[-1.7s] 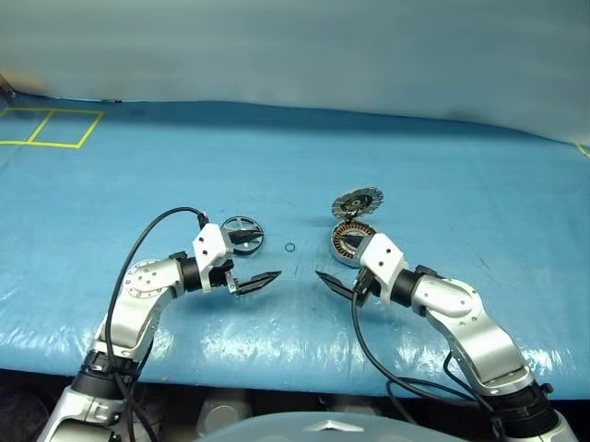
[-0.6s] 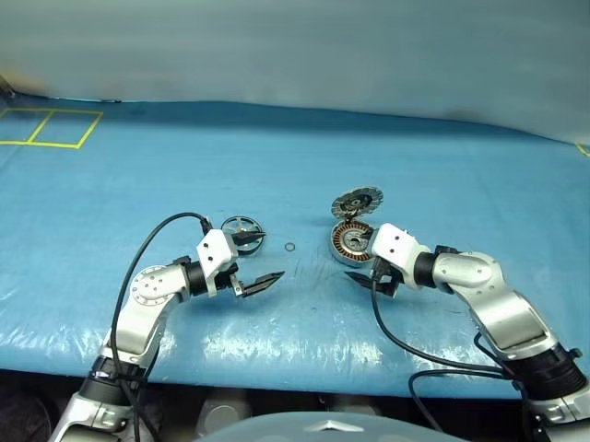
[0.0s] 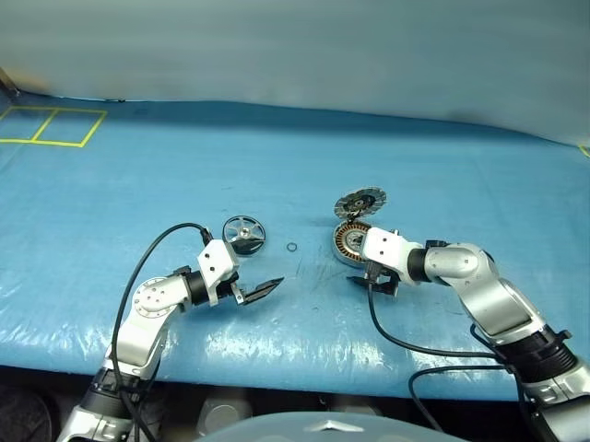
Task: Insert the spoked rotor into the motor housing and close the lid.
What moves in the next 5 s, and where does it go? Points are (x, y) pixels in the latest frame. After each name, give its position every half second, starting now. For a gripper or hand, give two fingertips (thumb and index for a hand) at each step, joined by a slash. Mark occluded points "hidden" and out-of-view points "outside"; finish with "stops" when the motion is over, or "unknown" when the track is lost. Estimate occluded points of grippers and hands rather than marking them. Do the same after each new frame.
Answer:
motor housing with copper windings: (354, 243) (347, 259) (340, 274) (332, 285) (334, 279) stops
round metal motor lid: (358, 203) (347, 218) (336, 234) (325, 245) (335, 238) (345, 231) (347, 229) (341, 232) stops
left gripper: (264, 240)/(284, 277) (268, 240)/(288, 278) (272, 240)/(291, 278) (276, 241)/(294, 279) (276, 241)/(294, 279) (276, 241)/(295, 279) (275, 243)/(295, 280) (276, 242)/(295, 280) (277, 236)/(296, 274) (280, 237)/(299, 272) (285, 240)/(302, 271)
right gripper: (357, 239)/(347, 277) (349, 254)/(340, 289) (342, 268)/(334, 301) (334, 279)/(327, 308) (336, 272)/(327, 300) (338, 266)/(327, 292) (338, 265)/(326, 290) (333, 268)/(318, 293) (342, 270)/(326, 297) (344, 267)/(326, 292) (343, 263)/(324, 285)

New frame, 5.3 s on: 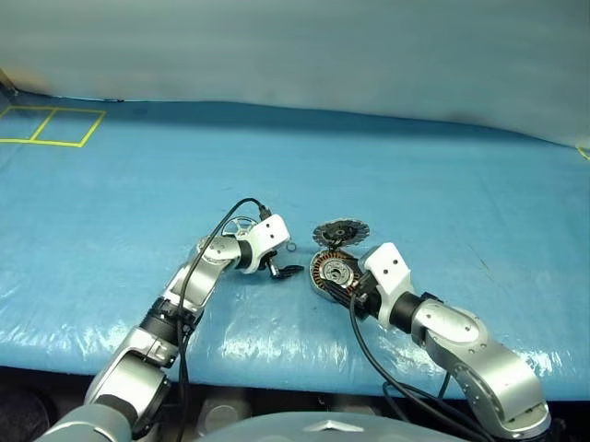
small dark ring washer: (290, 247) (291, 250) (289, 250) (311, 261) (329, 269) (338, 270) (339, 271) (338, 272) stops
left gripper: (289, 239)/(304, 268) (290, 245)/(301, 262) (289, 247)/(293, 253) (310, 256)/(312, 267) (330, 261)/(329, 274) (341, 262)/(339, 274) (342, 264)/(341, 275) (342, 265)/(340, 279) (325, 260)/(326, 284) (305, 258)/(310, 285) (303, 258)/(309, 285)
right gripper: (343, 261)/(323, 280) (342, 260)/(321, 279) (340, 261)/(320, 281) (353, 265)/(331, 285) (361, 273)/(338, 294) (352, 285)/(330, 304) (355, 282)/(332, 301) (355, 281)/(331, 299) (346, 271)/(331, 283) (333, 261)/(329, 264) (332, 265)/(329, 268)

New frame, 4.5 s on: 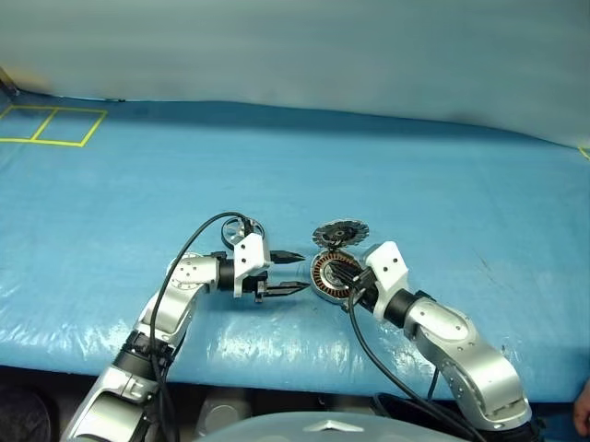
spoked rotor: (242, 236) (242, 236) (242, 236) (242, 236) (240, 237) (240, 237) (240, 237) (249, 236) (388, 252) hidden (398, 281)
left gripper: (305, 258)/(310, 285) (303, 258)/(309, 285) (301, 258)/(307, 285) (302, 257)/(309, 284) (265, 225)/(275, 249) (242, 203)/(246, 227) (244, 216)/(240, 239) (242, 220)/(236, 242) (244, 219)/(240, 241) (276, 231)/(274, 257) (290, 251)/(295, 277)
right gripper: (333, 261)/(329, 264) (332, 265)/(329, 268) (331, 269)/(328, 273) (333, 271)/(329, 274) (323, 269)/(319, 273) (321, 281)/(317, 286) (326, 292)/(323, 296) (327, 290)/(324, 294) (328, 286)/(324, 291) (347, 274)/(343, 277) (387, 260)/(384, 263)
human hand: (587, 428)/(581, 434) (586, 426)/(579, 433) (585, 424)/(577, 431) (586, 426)/(578, 435) (586, 427)/(579, 435) (588, 427)/(582, 434) (325, 203)/(317, 206) (273, 237)/(263, 233) (412, 262)/(407, 257) (510, 348)/(490, 334) outside

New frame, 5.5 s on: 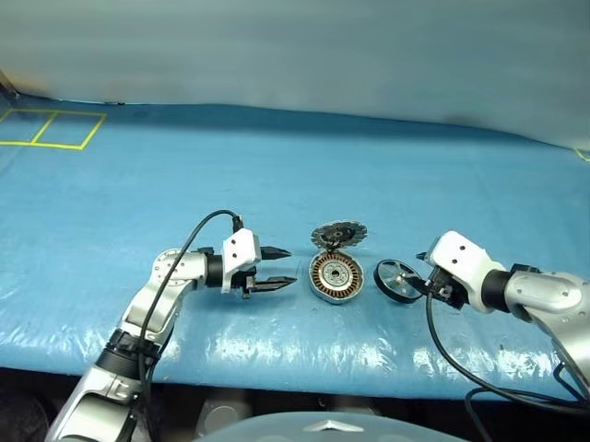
spoked rotor: (398, 281) (395, 278) (391, 274) (389, 272) (384, 262) (346, 271) (343, 272) (341, 274) (336, 274) stops
right gripper: (416, 256)/(403, 278) (407, 259)/(397, 278) (398, 262)/(389, 277) (393, 265)/(385, 277) (392, 254)/(381, 267) (352, 262)/(345, 279) (348, 263)/(342, 280) (346, 262)/(340, 282) (340, 257)/(332, 286) (327, 263)/(323, 271) (333, 263)/(328, 267)

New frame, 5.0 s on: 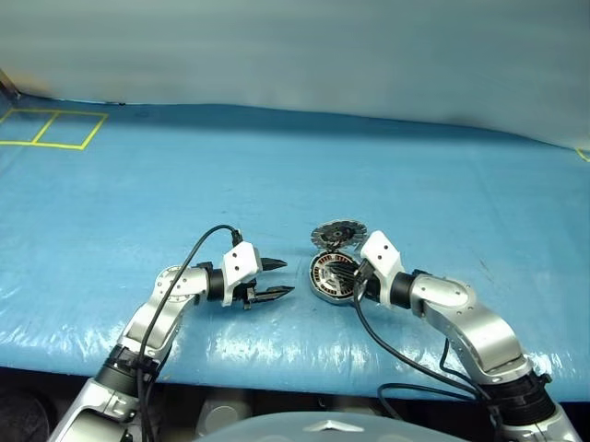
round metal motor lid: (340, 235) (340, 235) (340, 235) (342, 242) (340, 268) (339, 274) (339, 274) (338, 274) stops
left gripper: (288, 264)/(295, 288) (278, 225)/(290, 243) (295, 193)/(308, 204) (335, 221)/(341, 227) (344, 267)/(347, 272) (329, 279)/(331, 283) (305, 280)/(307, 284) (285, 281)/(287, 285) (284, 278)/(287, 282) (289, 275)/(291, 280) (306, 265)/(307, 269)
right gripper: (333, 263)/(328, 267) (330, 259)/(326, 263) (336, 274)/(333, 278) (370, 287)/(366, 290) (389, 268)/(385, 271) (376, 258)/(364, 269) (361, 254)/(337, 277) (347, 256)/(322, 285) (341, 256)/(322, 280) stops

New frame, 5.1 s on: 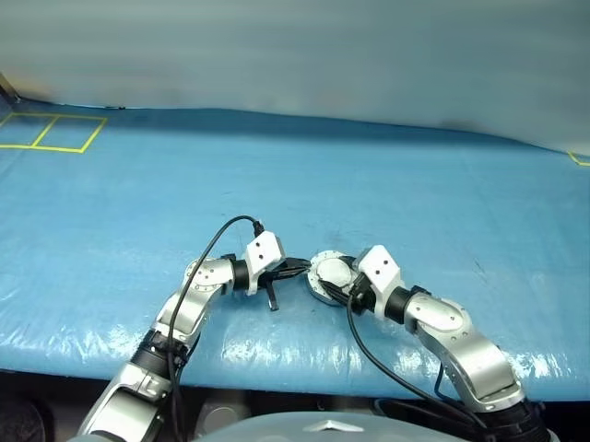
motor housing with copper windings: (334, 278) (336, 280) (338, 281) (337, 281) (335, 281) (331, 279) (323, 273) (312, 252) (301, 226) (290, 229) (285, 230)
round metal motor lid: (334, 274) (337, 276) (339, 276) (337, 277) (335, 278) (331, 275) (322, 269) (312, 248) (301, 223) (289, 227) (285, 228)
left gripper: (310, 262)/(311, 267) (317, 268)/(318, 272) (320, 267)/(320, 272) (319, 268)/(319, 272) (316, 270)/(316, 273) (312, 268)/(312, 272) (306, 261)/(306, 265) (287, 248)/(291, 252) (263, 237)/(271, 242) (270, 231)/(275, 238) (280, 226)/(280, 237)
right gripper: (338, 257)/(319, 281) (341, 258)/(320, 281) (348, 257)/(327, 278) (359, 264)/(364, 276) (357, 265)/(362, 281) (346, 266)/(352, 282) (338, 259)/(344, 276) (328, 239)/(334, 256) (320, 213)/(324, 233) (308, 215)/(314, 234) (303, 216)/(310, 234)

